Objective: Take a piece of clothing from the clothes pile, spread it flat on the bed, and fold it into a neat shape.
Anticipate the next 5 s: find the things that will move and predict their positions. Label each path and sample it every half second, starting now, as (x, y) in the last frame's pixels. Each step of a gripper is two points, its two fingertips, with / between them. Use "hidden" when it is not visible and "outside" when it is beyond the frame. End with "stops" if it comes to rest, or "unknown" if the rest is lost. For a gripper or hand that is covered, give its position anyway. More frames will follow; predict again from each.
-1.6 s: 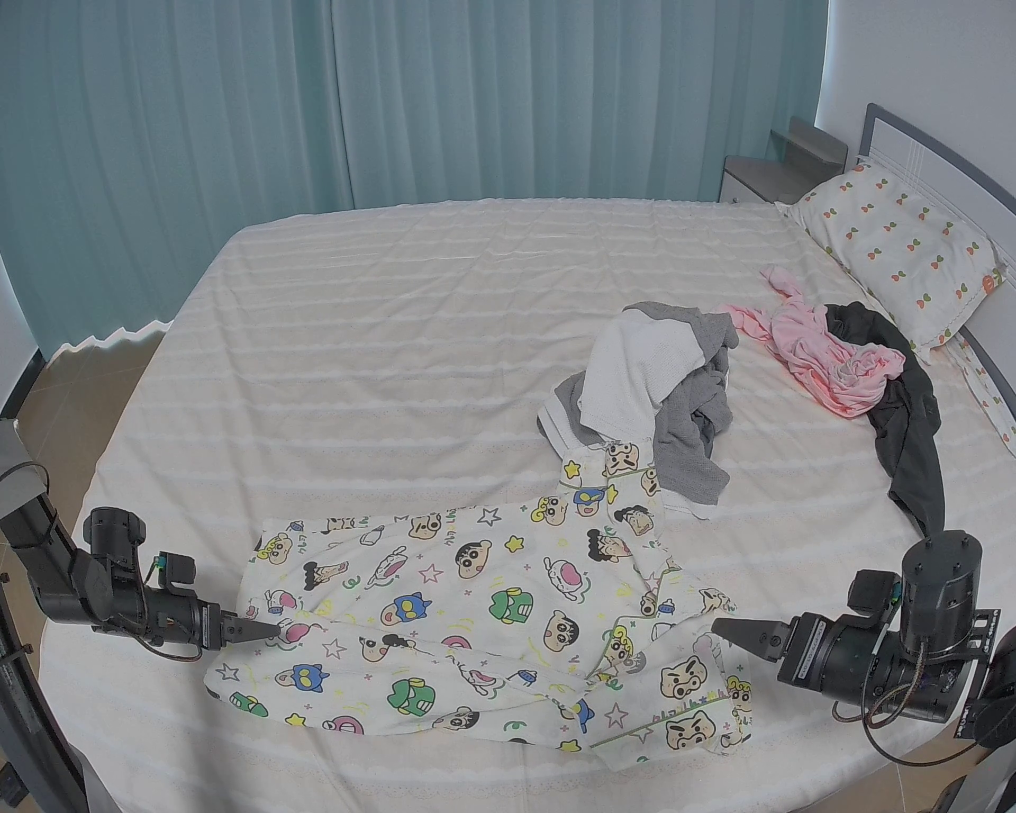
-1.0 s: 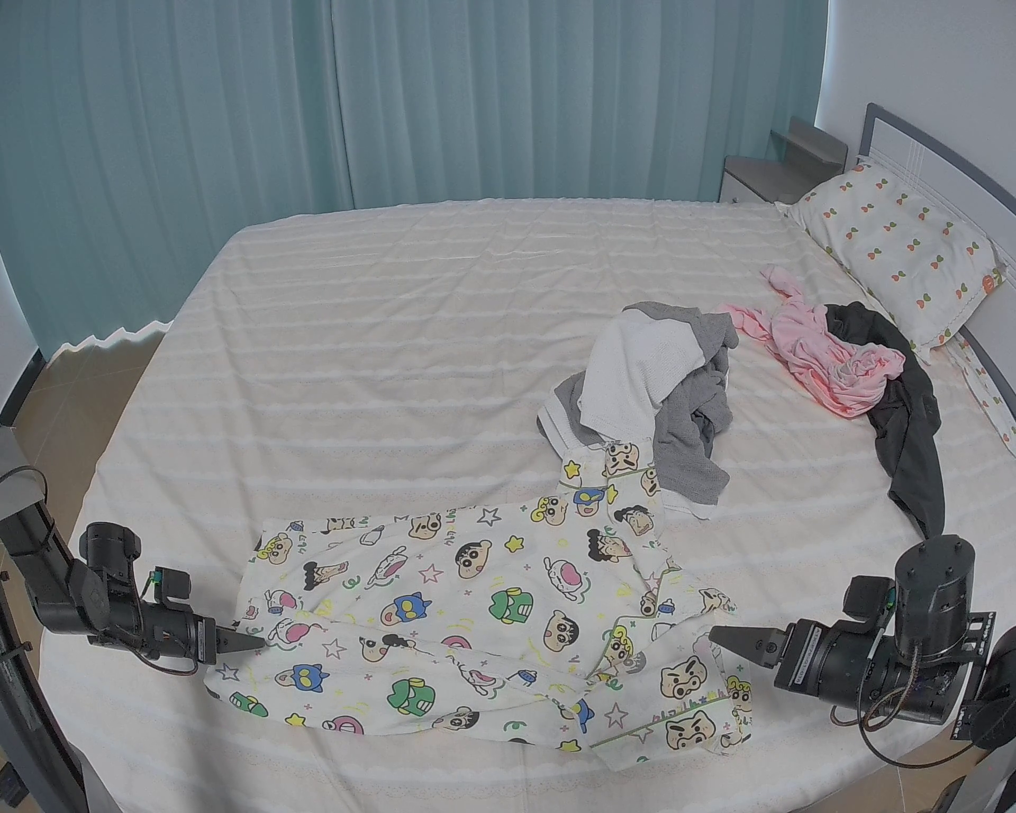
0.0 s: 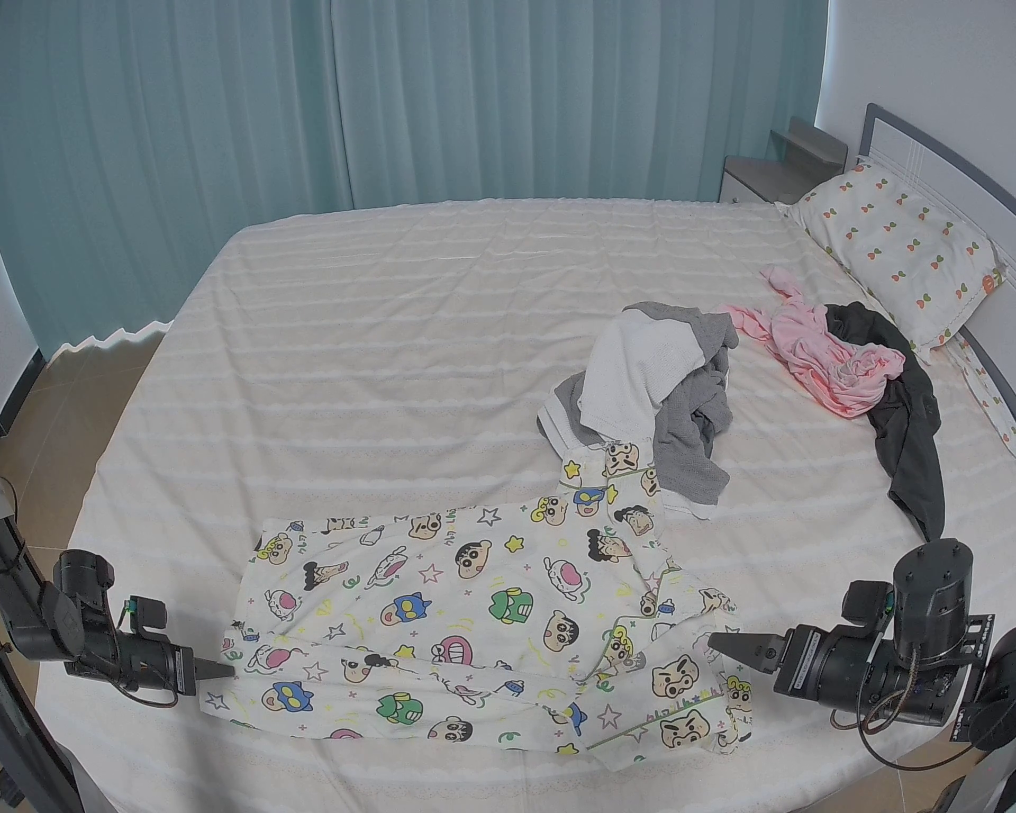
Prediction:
robot's left gripper: (230, 669)/(232, 670) (225, 691)/(227, 691) (224, 697)/(226, 698) (212, 692)/(251, 700) (211, 647)/(244, 649) (224, 641)/(258, 645) (236, 656)/(270, 662) (256, 664)/(258, 665) (250, 659)/(252, 660) (230, 641)/(231, 642) (219, 617)/(221, 617)
robot's right gripper: (713, 640)/(771, 658) (713, 643)/(771, 661) (712, 648)/(770, 665) (718, 658)/(777, 669) (695, 701)/(752, 694) (672, 683)/(724, 679) (653, 695)/(702, 688) (669, 697)/(672, 697) (677, 679)/(679, 678) (690, 680)/(692, 679) (698, 662)/(700, 662)

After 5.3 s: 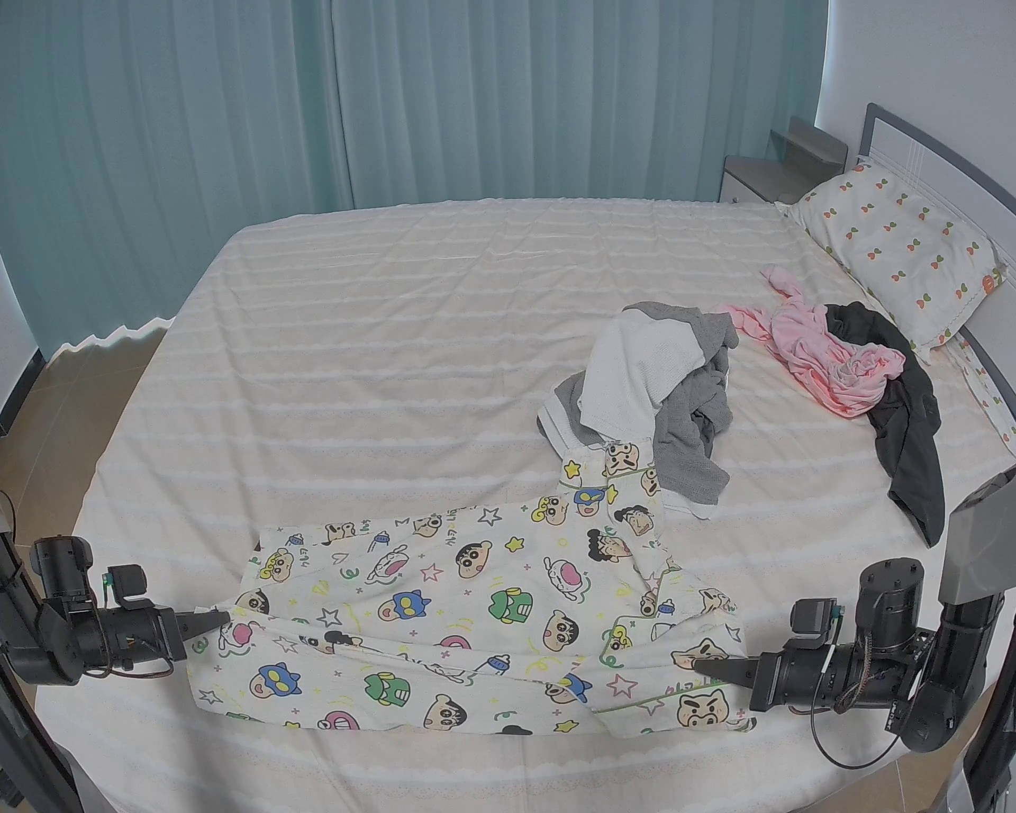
robot's left gripper: (223, 614)/(225, 615) (245, 620)/(247, 620) (252, 627)/(254, 627) (251, 637)/(264, 637) (204, 588)/(240, 577) (236, 527)/(278, 506) (252, 540)/(298, 524) (267, 557)/(314, 542) (289, 548)/(291, 547) (283, 516)/(285, 515) (281, 486)/(283, 486)
robot's right gripper: (699, 663)/(701, 663) (705, 672)/(707, 671) (692, 669)/(694, 668) (682, 665)/(706, 663) (688, 636)/(736, 634) (715, 606)/(765, 609) (709, 606)/(760, 608) (706, 610)/(757, 612) stops

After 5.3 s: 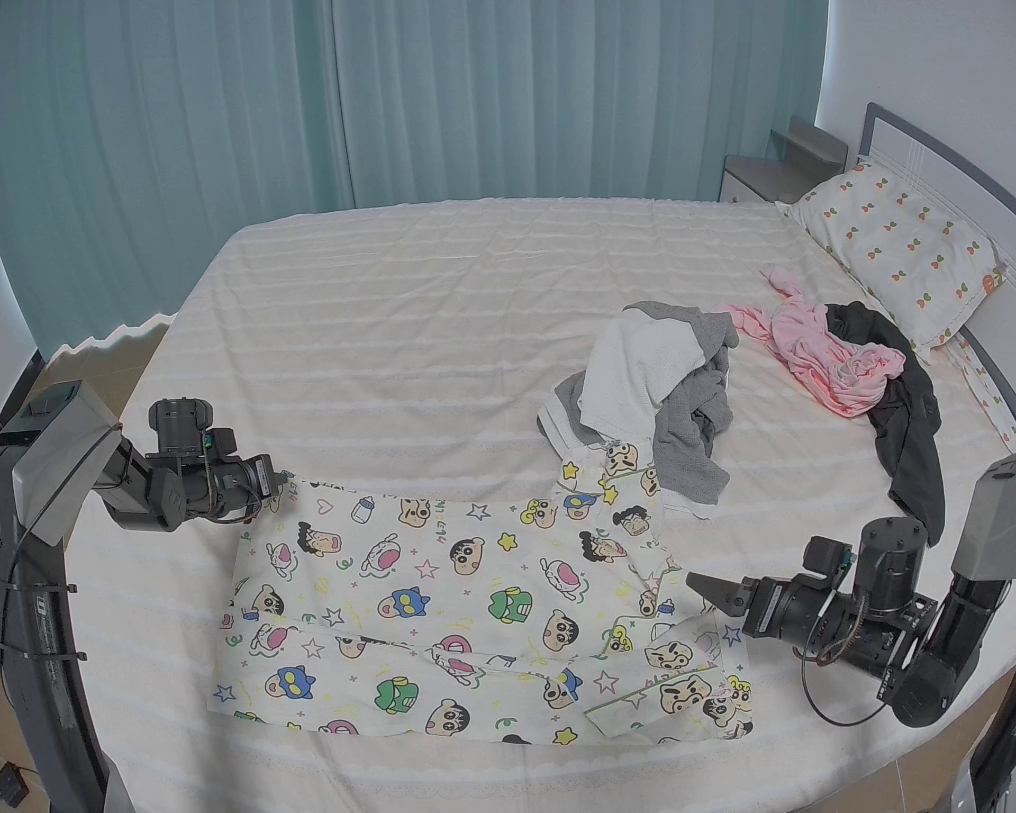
cartoon print pajama top: (481, 610) (478, 610) (478, 611) (477, 610) (476, 608) (474, 604) (472, 603) (472, 607) (472, 614) (475, 631) (478, 640)
robot's left gripper: (281, 480)/(283, 479) (279, 479)/(281, 478) (277, 483)/(279, 482) (280, 489)/(283, 488) (277, 479)/(279, 478) (266, 458)/(269, 457) (265, 463)/(267, 462) (256, 461)/(258, 460) (243, 480)/(246, 479) (232, 521)/(234, 521) (229, 552)/(231, 552)
robot's right gripper: (692, 578)/(745, 584) (651, 519)/(708, 535) (616, 507)/(671, 526) (597, 518)/(626, 528) (620, 491)/(623, 492) (635, 479)/(638, 480) (635, 481)/(638, 482) (641, 489)/(644, 490) (646, 505)/(649, 506) (659, 535)/(662, 536) (647, 562)/(671, 564)

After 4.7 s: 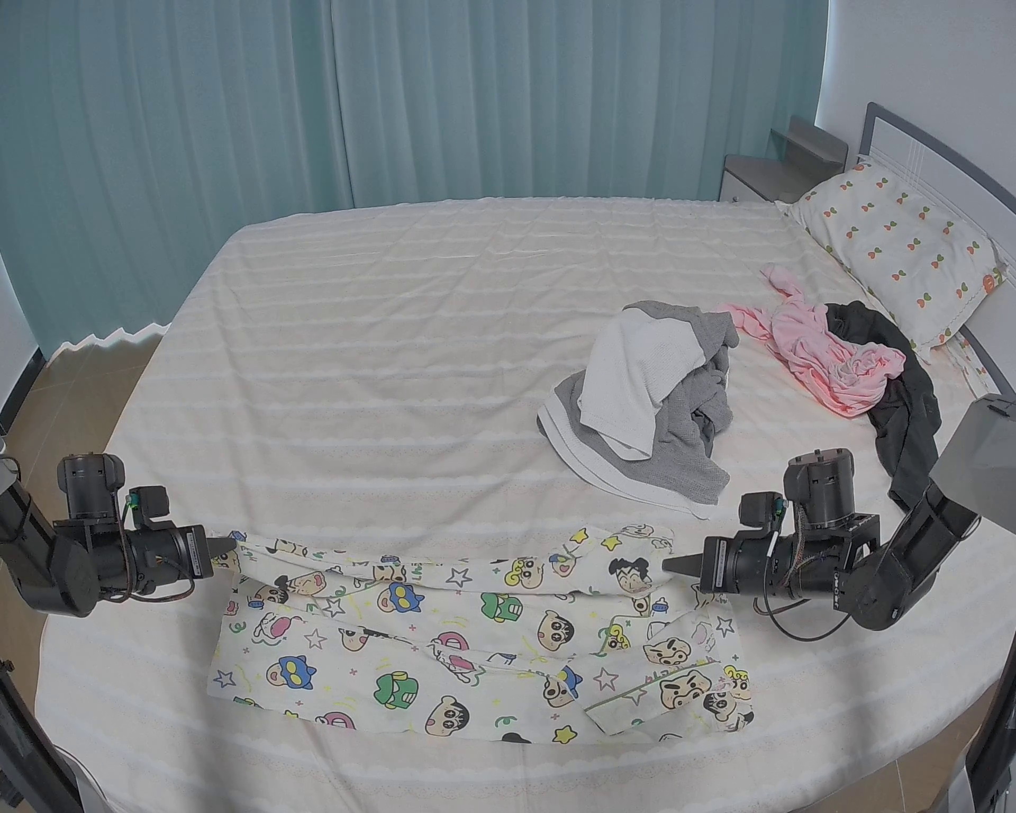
robot's left gripper: (230, 543)/(232, 542) (228, 555)/(231, 555) (229, 556)/(231, 556) (229, 561)/(231, 561) (227, 559)/(230, 559) (228, 557)/(231, 557) (224, 547)/(227, 547) (223, 555)/(225, 555) (231, 580)/(233, 580) (221, 604)/(261, 602) (190, 608)/(227, 585)
robot's right gripper: (665, 563)/(667, 563) (622, 553)/(673, 556) (585, 569)/(640, 570) (618, 550)/(673, 547) (596, 543)/(652, 538) (583, 558)/(636, 551) (630, 557)/(633, 557) (653, 589)/(655, 588) (659, 647)/(662, 645) (645, 676)/(686, 656) (669, 649)/(716, 635)

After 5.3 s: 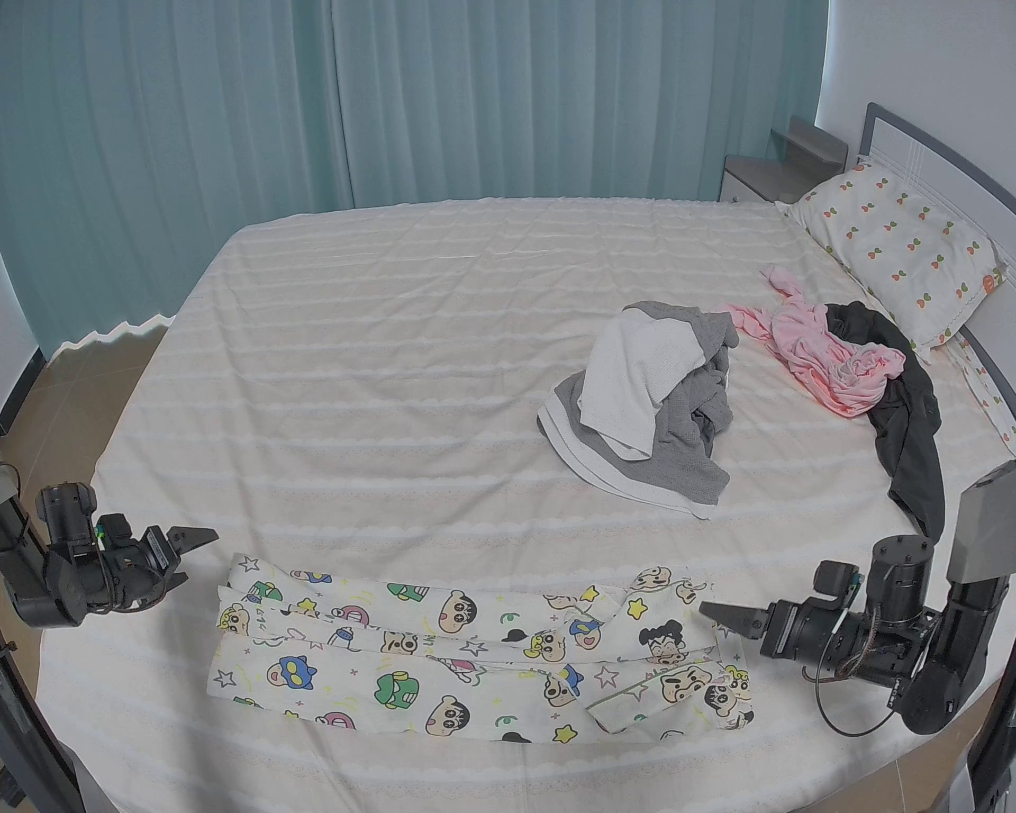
robot's left gripper: (186, 576)/(215, 536) (228, 554)/(266, 522) (237, 567)/(272, 540) (248, 552)/(250, 550) (243, 530)/(245, 528) (223, 549)/(263, 520) (223, 561)/(264, 541) (234, 569)/(275, 556) (256, 569)/(264, 566) (253, 551)/(255, 551) (253, 524)/(255, 523)
robot's right gripper: (703, 608)/(748, 615) (729, 570)/(770, 587) (721, 575)/(762, 591) (715, 582)/(758, 598) (713, 585)/(756, 600) (713, 584)/(757, 599) (712, 585)/(756, 600) stops

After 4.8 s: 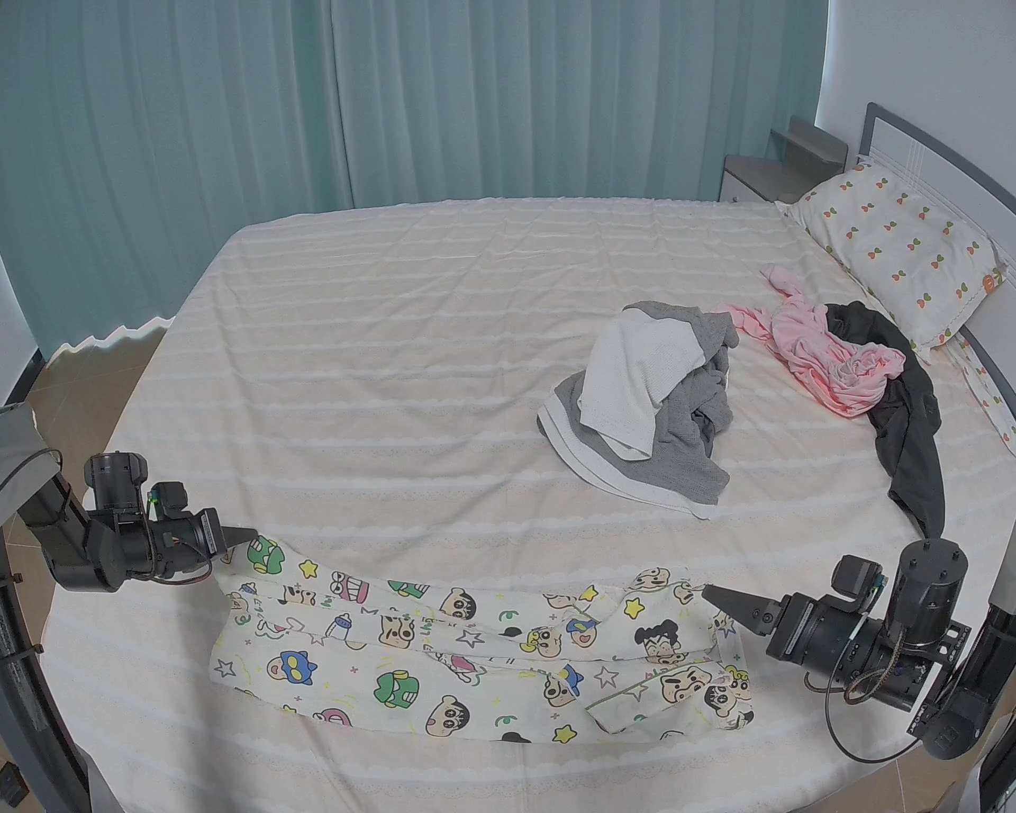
robot's left gripper: (252, 534)/(255, 533) (256, 512)/(258, 510) (257, 513)/(259, 512) (252, 544)/(270, 534) (209, 601)/(229, 569) (198, 648)/(197, 606) (198, 666)/(199, 638) (199, 668)/(200, 640) (200, 669)/(201, 642) (201, 675)/(208, 653) (202, 676)/(208, 654)
robot's right gripper: (708, 590)/(752, 607) (708, 591)/(752, 608) (708, 590)/(752, 607) (707, 592)/(752, 608) (704, 593)/(748, 608) (661, 597)/(722, 608) (640, 577)/(702, 582) (652, 617)/(666, 617) (672, 623)/(674, 623) (673, 666)/(693, 662) (689, 612)/(746, 605)

